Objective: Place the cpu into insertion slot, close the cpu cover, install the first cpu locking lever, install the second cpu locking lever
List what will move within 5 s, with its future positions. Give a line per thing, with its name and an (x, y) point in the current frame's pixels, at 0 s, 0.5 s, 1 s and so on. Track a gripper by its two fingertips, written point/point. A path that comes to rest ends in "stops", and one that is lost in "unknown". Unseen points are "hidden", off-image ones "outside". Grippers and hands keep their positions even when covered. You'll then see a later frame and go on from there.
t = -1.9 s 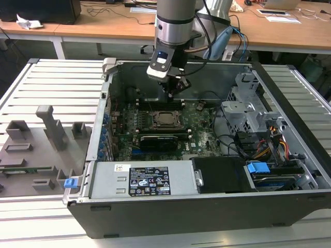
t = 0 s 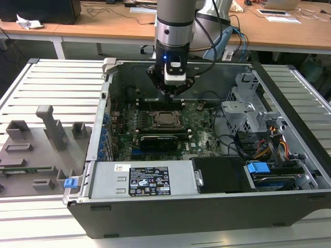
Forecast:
gripper: (168, 103)/(168, 103) (168, 104)/(168, 103) (168, 104)/(168, 104) (168, 104)/(168, 104) (168, 104)/(167, 104) (167, 104)/(167, 104) (164, 104)/(164, 104) (159, 104)/(158, 104) (154, 104)/(154, 104) (152, 104)/(152, 104) (149, 105)/(149, 105)

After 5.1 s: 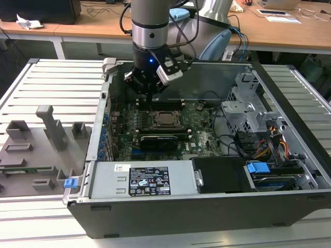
metal cpu locking lever: (149, 105) (149, 105) (149, 105) (149, 105) (149, 105) (149, 105) (150, 105) (151, 105) (153, 104) (156, 105) (162, 106)
gripper: (148, 105)/(148, 105) (143, 105)/(143, 105) (142, 104)/(142, 104) (142, 103)/(142, 103) (142, 101)/(142, 101) (143, 101)/(142, 101) (144, 101)/(144, 101) (146, 101)/(146, 101) (151, 101)/(150, 101) (156, 101)/(156, 101) (161, 101)/(161, 101)

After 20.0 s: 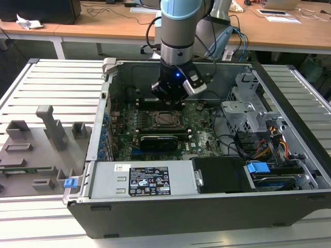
gripper: (172, 110)/(172, 110) (172, 108)/(172, 108) (172, 110)/(172, 110) (173, 112)/(172, 112) (173, 109)/(173, 109) (173, 108)/(173, 108) (174, 111)/(174, 111) (174, 112)/(174, 112) (174, 114)/(174, 114) (175, 116)/(175, 116) (175, 118)/(174, 118)

